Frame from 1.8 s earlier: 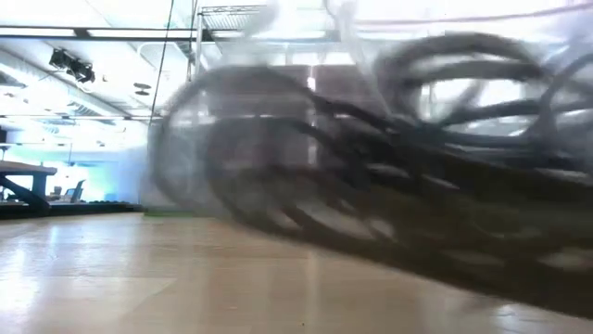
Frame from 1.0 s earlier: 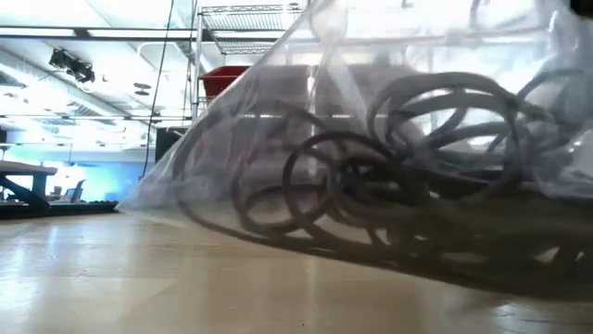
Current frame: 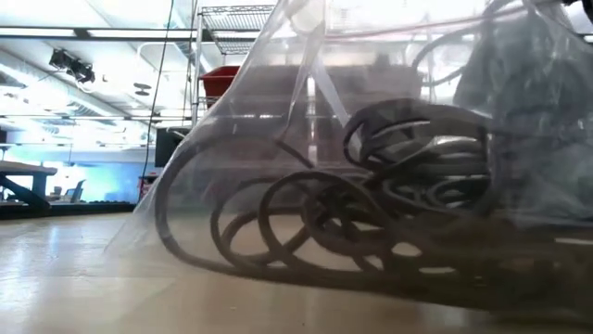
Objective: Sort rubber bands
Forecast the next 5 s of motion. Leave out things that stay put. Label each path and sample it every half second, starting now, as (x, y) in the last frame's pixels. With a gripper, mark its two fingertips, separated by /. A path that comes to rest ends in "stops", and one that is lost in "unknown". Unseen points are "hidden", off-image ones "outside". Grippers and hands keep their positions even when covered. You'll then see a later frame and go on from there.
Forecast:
clear zipper bag of black rubber bands: (389, 169) (389, 163) (389, 157) (389, 153) (388, 150) (387, 147) (387, 145) (382, 139) (381, 130) (382, 124) (382, 134)
black rubber band: (463, 42) (459, 40) (455, 38) (454, 32) (454, 27) (465, 23) (493, 23) (492, 43) (497, 57) (503, 62) (451, 74)
robot's right gripper: (455, 249)/(453, 248) (473, 223)/(473, 223) outside outside outside outside outside outside outside outside outside

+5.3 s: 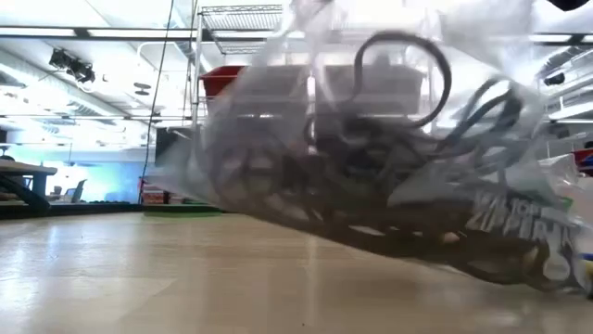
clear zipper bag of black rubber bands: (382, 144) (363, 160) (352, 160) (346, 160) (348, 160) (354, 158) (357, 158) (359, 158) (366, 157) (372, 157) (368, 160)
black rubber band: (397, 85) (371, 111) (363, 112) (360, 112) (361, 112) (365, 110) (367, 108) (369, 105) (363, 133) (357, 158) (355, 156)
robot's left gripper: outside (308, 26)/(308, 27) (296, 21)/(296, 21) (290, 23)/(290, 23) (298, 10)/(298, 10) (299, 8)/(298, 8) stops
robot's right gripper: outside outside (529, 59)/(519, 72) (518, 147)/(506, 160) (490, 21)/(472, 46) (481, 36)/(464, 62) outside/(470, 6) (498, 5)/(471, 39) (454, 71)/(434, 94) outside/(443, 25) (453, 33)/(439, 52)

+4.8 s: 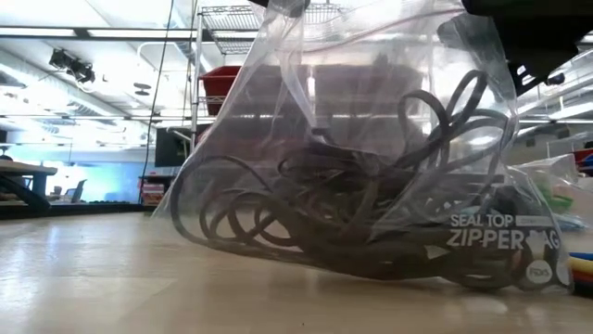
clear zipper bag of black rubber bands: (371, 158) (363, 162) (367, 161) (370, 160) (372, 158) (378, 158) (389, 158) (396, 156) (403, 154) (423, 151) (426, 150)
black rubber band: (357, 156) (352, 156) (353, 156) (354, 156) (354, 157) (355, 162) (356, 169) (352, 176) (351, 178) (367, 176) (370, 175)
robot's left gripper: (302, 6)/(300, 6) (297, 8)/(296, 8) (298, 7)/(296, 7) (298, 7)/(297, 7) (298, 7)/(297, 7) (298, 7)/(297, 7) (291, 32)/(288, 33) (272, 54)/(252, 60) (263, 52)/(248, 60) (273, 27)/(266, 27) (259, 40)/(247, 15)
robot's right gripper: (464, 5)/(445, 30) (458, 25)/(439, 52) (467, 0)/(445, 32) (459, 1)/(439, 30) outside/(441, 13) (449, 9)/(448, 9) (467, 8)/(467, 8) (482, 1)/(482, 1) outside outside outside

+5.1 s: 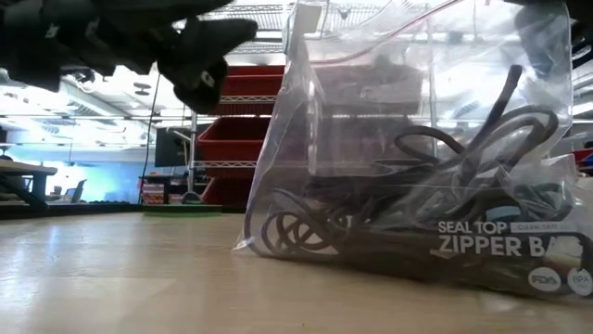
clear zipper bag of black rubber bands: (426, 150) (432, 148) (436, 148) (431, 149) (429, 150) (442, 149) (423, 160) (425, 181) (435, 204) (422, 181) (417, 212)
black rubber band: (371, 174) (378, 175) (384, 176) (381, 175) (388, 177) (428, 183) (443, 170) (482, 198) (528, 237) (537, 227) (519, 227)
robot's left gripper: (256, 29)/outside (315, 41)/(303, 11) (317, 48)/(304, 19) (310, 36)/(295, 10) (302, 16)/(301, 15) (294, 67)/(294, 67) (290, 83)/(289, 82) (290, 85)/(283, 76) (274, 174)/(263, 167) (261, 178)/(244, 167) (254, 232)/(238, 223)
robot's right gripper: outside outside outside outside outside outside outside outside (524, 104)/(524, 104) (506, 48)/(492, 68) (425, 35)/(417, 56)

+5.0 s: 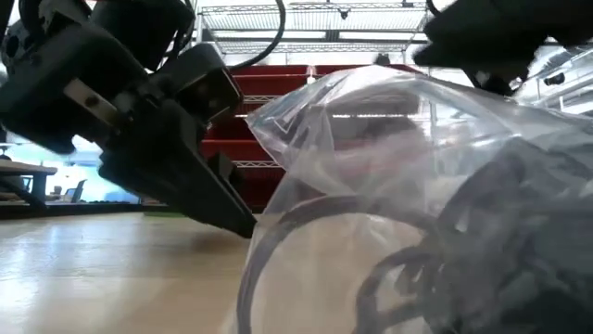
clear zipper bag of black rubber bands: (417, 212) (413, 224) (410, 236) (409, 244) (411, 245) (412, 245) (412, 244) (412, 243) (416, 229) (398, 197) (394, 157)
black rubber band: (519, 227) (505, 226) (490, 224) (482, 225) (482, 230) (482, 232) (482, 232) (482, 232) (482, 220) (425, 199) (394, 167)
robot's left gripper: (254, 232)/(238, 223) (276, 173)/(257, 143) (328, 115)/(306, 72) (315, 154)/(295, 116) (282, 178)/(273, 157) (256, 127)/(244, 92) (251, 179)/(244, 99) (307, 202)/(318, 122) (333, 154)/(335, 133) (318, 42)/(317, 41) (316, 30)/(316, 30)
robot's right gripper: (425, 35)/(417, 56) outside (321, 70)/(316, 87) (389, 158)/(389, 159) (401, 87)/(400, 88) (407, 84)/(406, 85) (403, 73)/(402, 74) (400, 63)/(400, 64) (408, 59)/(408, 59) (408, 39)/(407, 40) outside

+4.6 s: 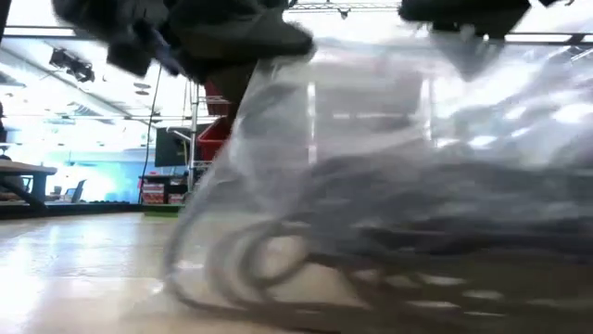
clear zipper bag of black rubber bands: (394, 190) (394, 148) (394, 107) (371, 109) (330, 107) (302, 96) (324, 99) (357, 119) (375, 113) (375, 121) (367, 129)
black rubber band: (412, 195) (389, 160) (366, 125) (350, 125) (322, 118) (309, 99) (328, 101) (324, 135) (352, 125) (352, 137) (349, 147)
robot's left gripper: (310, 38)/(310, 37) (316, 11)/(316, 11) outside outside outside outside outside outside outside outside outside
robot's right gripper: (404, 8)/(403, 12) outside outside outside/(330, 18) (345, 1)/(341, 24) outside outside/(343, 3) outside outside outside (377, 24)/(377, 24)

